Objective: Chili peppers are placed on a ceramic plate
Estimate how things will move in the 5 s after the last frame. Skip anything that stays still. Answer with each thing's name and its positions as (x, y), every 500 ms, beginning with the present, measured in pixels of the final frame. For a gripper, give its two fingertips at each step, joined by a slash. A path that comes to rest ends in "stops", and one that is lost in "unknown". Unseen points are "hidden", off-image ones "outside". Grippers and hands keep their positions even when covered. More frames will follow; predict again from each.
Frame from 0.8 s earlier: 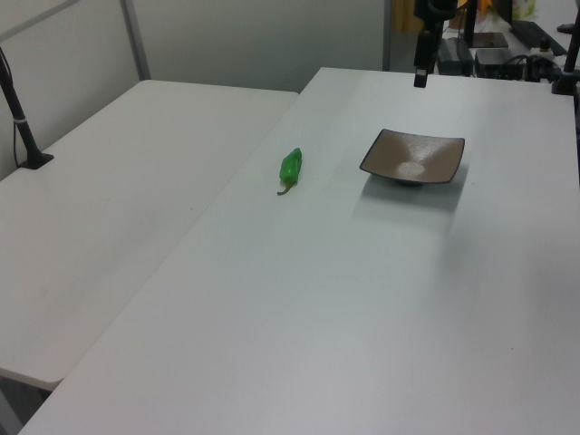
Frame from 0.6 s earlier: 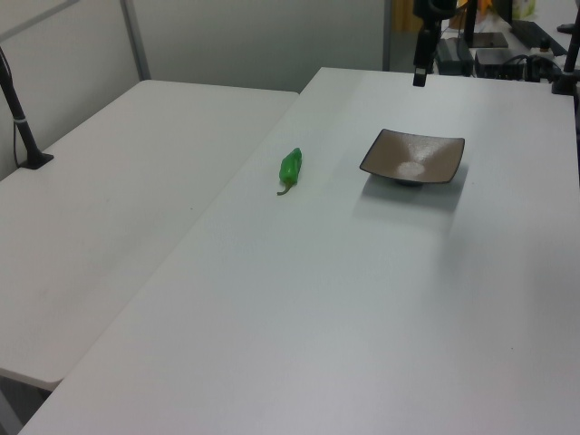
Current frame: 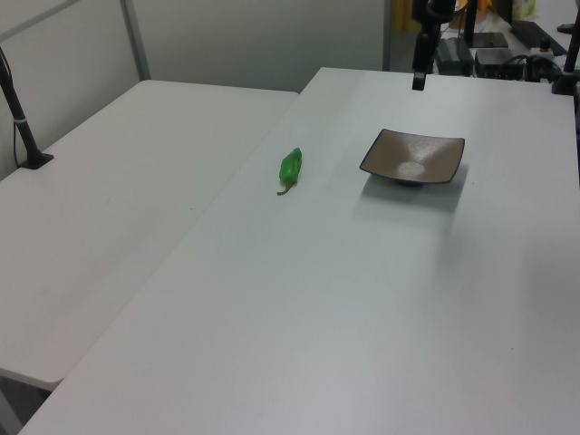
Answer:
green chili pepper: (291, 169) (291, 169) (291, 169) (291, 169) (291, 169) (291, 169) (292, 169) (295, 169) (295, 167) (290, 137) (306, 105)
black two-finger gripper: (418, 89)/(421, 76) (369, 103)/(398, 91) (315, 106)/(355, 110) (293, 114)/(330, 128) (289, 134)/(324, 149) (285, 147)/(318, 164) (283, 155)/(312, 170) (285, 160)/(305, 170) (286, 160)/(303, 168) (281, 130)/(298, 139) (296, 98)/(315, 105)

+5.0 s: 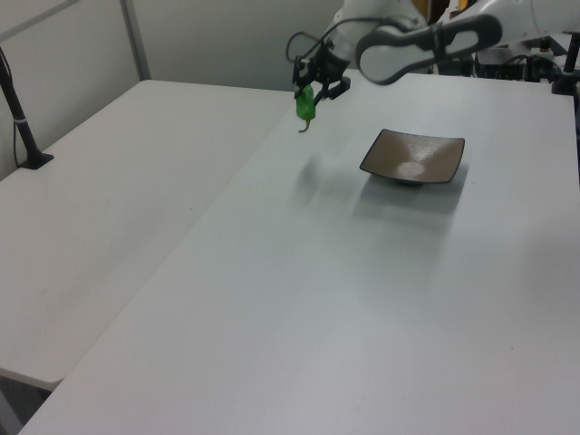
green chili pepper: (305, 105) (327, 99) (361, 96) (390, 96) (414, 108) (421, 130) (420, 140) (421, 145) (422, 152) (422, 160) (422, 160)
black two-finger gripper: (295, 98)/(314, 105) (312, 92)/(332, 91) (348, 97)/(363, 89) (381, 101)/(387, 90) (408, 113)/(411, 101) (413, 135)/(417, 124) (412, 145)/(415, 135) (413, 151)/(416, 140) (413, 156)/(417, 143) (412, 156)/(418, 137) (411, 128)/(418, 110)

